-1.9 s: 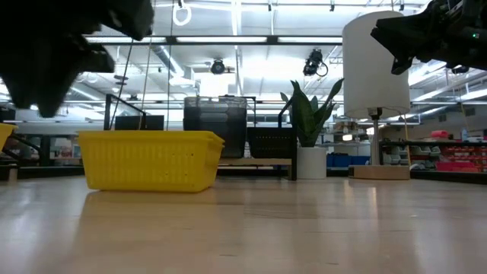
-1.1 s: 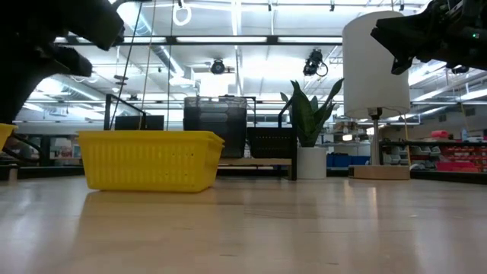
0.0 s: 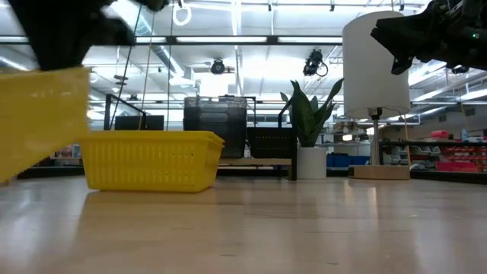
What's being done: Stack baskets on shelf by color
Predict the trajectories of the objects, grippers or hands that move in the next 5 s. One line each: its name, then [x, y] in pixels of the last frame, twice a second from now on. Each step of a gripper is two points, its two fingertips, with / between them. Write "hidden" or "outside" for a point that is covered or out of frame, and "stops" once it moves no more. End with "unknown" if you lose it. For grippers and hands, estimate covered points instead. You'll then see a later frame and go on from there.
yellow plastic basket: [11, 126] [81, 71] [153, 62] [168, 52] [158, 88] [137, 108] [123, 134] [121, 148] [121, 148] [121, 148] [127, 144]
nested pair of yellow plastic baskets: [149, 161] [149, 161] [149, 161] [149, 161] [149, 161] [134, 160] [124, 160] [122, 160] [122, 160] [122, 159] [127, 155]
robot's left gripper: [59, 90]/[57, 90] [142, 39]/[141, 38] [189, 27]/[189, 27] [206, 18]/[204, 18] [206, 50]/[204, 50] [199, 57]/[195, 57] [193, 83]/[173, 82] [178, 82]/[162, 79] [174, 81]/[168, 77] [205, 84]/[214, 78] [184, 129]/[190, 129]

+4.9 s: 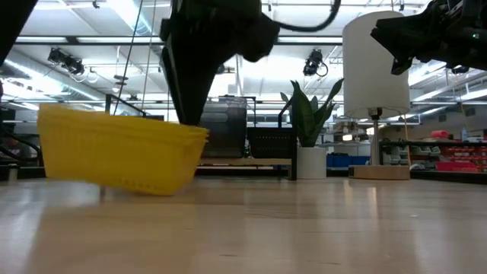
yellow plastic basket: [120, 144] [167, 147] [173, 148] [178, 149] [183, 151] [183, 150] [172, 125] [136, 102] [116, 107] [126, 121] [141, 129]
nested pair of yellow plastic baskets: [120, 155] [167, 158] [173, 159] [178, 160] [183, 161] [183, 160] [172, 134] [136, 111] [116, 115] [127, 128] [141, 136]
robot's left gripper: [184, 124]/[189, 124] [156, 125]/[155, 125] [136, 116]/[131, 117] [172, 110]/[168, 110] [181, 142]/[177, 149] [180, 153]/[179, 153] [149, 131]/[148, 131] [131, 91]/[129, 91] [98, 100]/[97, 101] [118, 120]/[117, 121] [130, 125]/[129, 126]

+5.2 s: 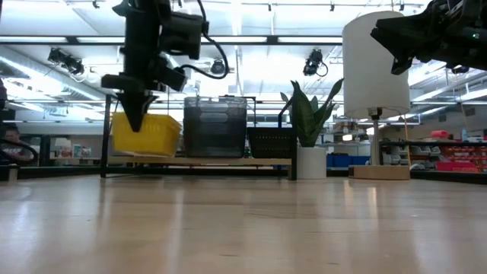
robot's left gripper: [137, 128]/[137, 129] [147, 131]/[145, 132] [147, 129]/[142, 133] [159, 91]/[158, 92] [165, 19]/[163, 10] [132, 39]/[130, 34] outside outside [122, 26]/[122, 26] [124, 70]/[124, 69] [126, 68]/[125, 66]

